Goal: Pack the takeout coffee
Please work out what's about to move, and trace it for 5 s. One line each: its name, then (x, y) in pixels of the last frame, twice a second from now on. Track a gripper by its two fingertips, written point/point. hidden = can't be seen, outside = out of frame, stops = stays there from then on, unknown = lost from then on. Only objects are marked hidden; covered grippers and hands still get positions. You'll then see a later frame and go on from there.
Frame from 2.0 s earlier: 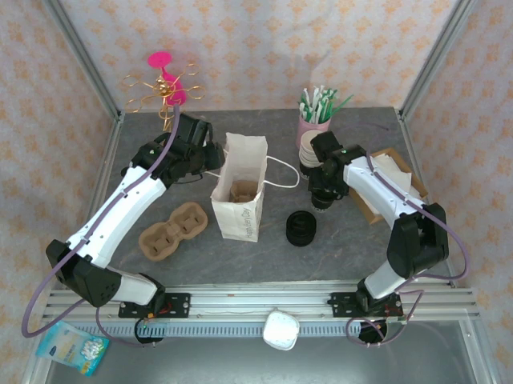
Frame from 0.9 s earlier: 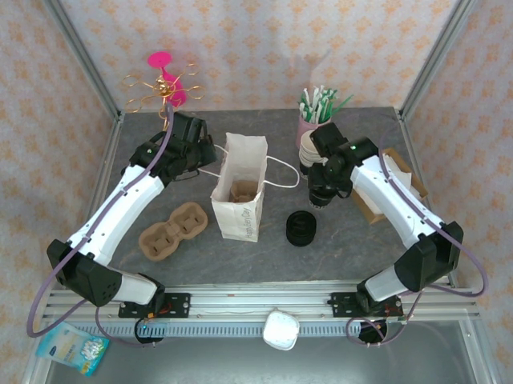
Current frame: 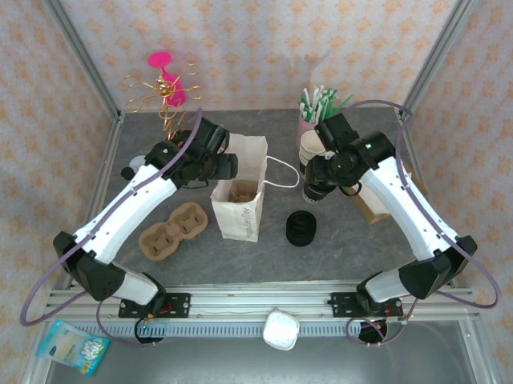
black lidded coffee cup: (317, 186) (312, 182) (297, 172) (282, 148) (264, 143) (249, 158) (250, 172) (251, 183) (251, 187) hidden hidden
white paper bag: (240, 188) (236, 177) (232, 164) (232, 162) (235, 163) (244, 165) (251, 174) (254, 179) (251, 180) stops
robot's left gripper: (211, 165)/(230, 165) (213, 151)/(214, 151) (208, 138)/(209, 138) (211, 136)/(211, 136) (216, 136)/(217, 136) (220, 137)/(221, 137) (227, 153)/(228, 153) (227, 159)/(228, 158) (224, 161)/(227, 159) (220, 165)/(224, 163) (219, 165)/(224, 162)
robot's right gripper: (314, 177)/(334, 178) (310, 173)/(330, 175) (298, 164)/(317, 165) (288, 141)/(306, 143) (266, 136)/(284, 137) (251, 150)/(269, 150) (245, 173)/(263, 170) (248, 185)/(266, 182) (247, 192)/(264, 188) (245, 198)/(261, 194) (244, 198)/(260, 194)

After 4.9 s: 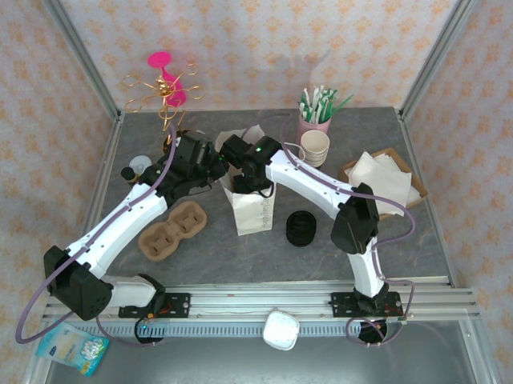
robot's left gripper: (219, 165)/(224, 162) (219, 165)/(224, 162) (218, 165)/(224, 162) (217, 165)/(223, 161) (217, 163)/(223, 160) (218, 161)/(223, 158) (216, 161)/(222, 158) (212, 162)/(223, 157) (203, 155)/(221, 146) (194, 135)/(218, 130) (202, 124)/(228, 123)
robot's right gripper: (244, 198)/(260, 194) (241, 197)/(262, 192) (235, 194)/(262, 187) (233, 192)/(262, 185) (233, 190)/(263, 183) (234, 189)/(264, 182) (238, 183)/(260, 179) (239, 174)/(258, 171) (254, 139)/(275, 141) (330, 104)/(350, 114) (342, 93)/(354, 100)

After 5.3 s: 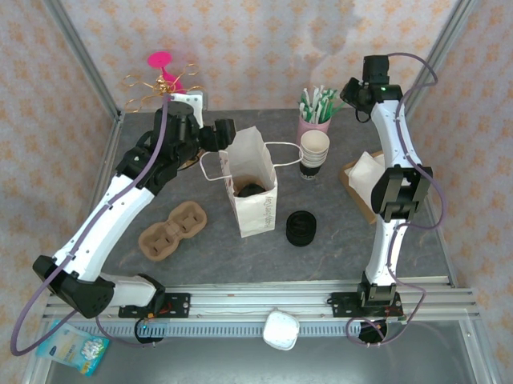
green wrapped straw: (333, 113) (333, 113) (338, 112) (344, 110) (282, 127) (248, 158) (251, 163) stops
white paper napkins: (382, 183) (382, 183) (382, 183) (382, 183) (382, 183) (382, 183) (382, 183) (382, 183) (383, 183) (373, 167) (355, 142)
robot's left gripper: (203, 123)/(229, 123) (203, 121)/(229, 121) (202, 121)/(228, 120) (193, 135)/(219, 133) (183, 150)/(208, 145) (181, 150)/(206, 145) (190, 153)/(215, 150) (195, 162)/(220, 161) (195, 163)/(220, 162) (196, 162)/(221, 162) (208, 143)/(235, 145)
robot's right gripper: (346, 94)/(352, 98) (350, 95)/(350, 95) (366, 79)/(366, 79) (365, 79)/(365, 79) (294, 89)/(294, 89) (240, 122)/(255, 117) (345, 138)/(369, 147) (343, 189)/(368, 194) (352, 188)/(363, 190) (360, 176)/(360, 176) (375, 119)/(375, 119)

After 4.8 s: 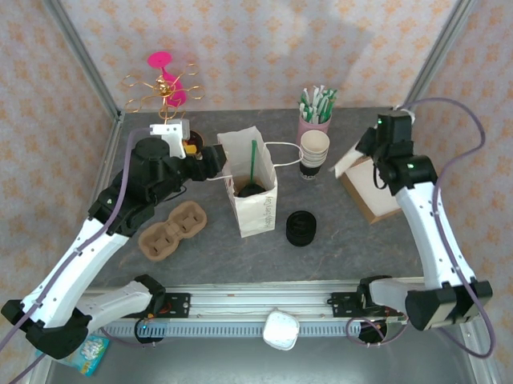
white paper napkins: (362, 150) (343, 129) (314, 117) (311, 126) (298, 133) (287, 139) (276, 143) (275, 135) (265, 128) (253, 135) (248, 149)
robot's left gripper: (195, 147)/(221, 147) (247, 135)/(275, 148) (283, 110)/(309, 129) (294, 121)/(294, 121) (271, 109)/(271, 109) (270, 119)/(270, 119) (275, 129)/(275, 130) (257, 113)/(273, 134) (165, 119)/(201, 124) (172, 144)/(204, 141) (171, 147)/(204, 143)
robot's right gripper: (375, 138)/(375, 138) (362, 98)/(362, 98) (320, 98)/(320, 98) (318, 98)/(321, 99) (350, 86)/(371, 89) (296, 144)/(316, 121) (269, 152)/(278, 123) (275, 141)/(275, 140) (265, 117)/(265, 116) (253, 123)/(254, 123) (243, 137)/(254, 136)

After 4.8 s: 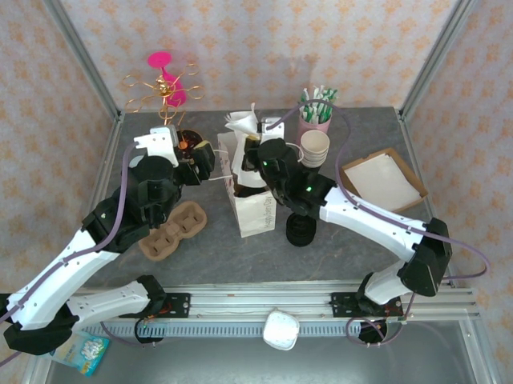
white paper napkins: (248, 146) (248, 154) (247, 161) (248, 162) (250, 161) (249, 164) (249, 169) (250, 165) stops
robot's left gripper: (172, 146)/(204, 143) (168, 147)/(201, 142) (165, 148)/(197, 142) (164, 148)/(197, 142) (161, 152)/(193, 145) (160, 158)/(191, 150) (160, 158)/(192, 150) (160, 159)/(192, 151) (149, 172)/(180, 160) (116, 201)/(142, 183) (144, 186)/(172, 180)
robot's right gripper: (251, 138)/(252, 138) (240, 135)/(256, 133) (243, 139)/(252, 138) (240, 140)/(247, 139) (240, 123)/(258, 123) (244, 150)/(247, 150) (242, 160)/(245, 159) (233, 154)/(244, 152) (269, 118)/(294, 121) (372, 182)/(398, 199) (352, 179)/(379, 188)

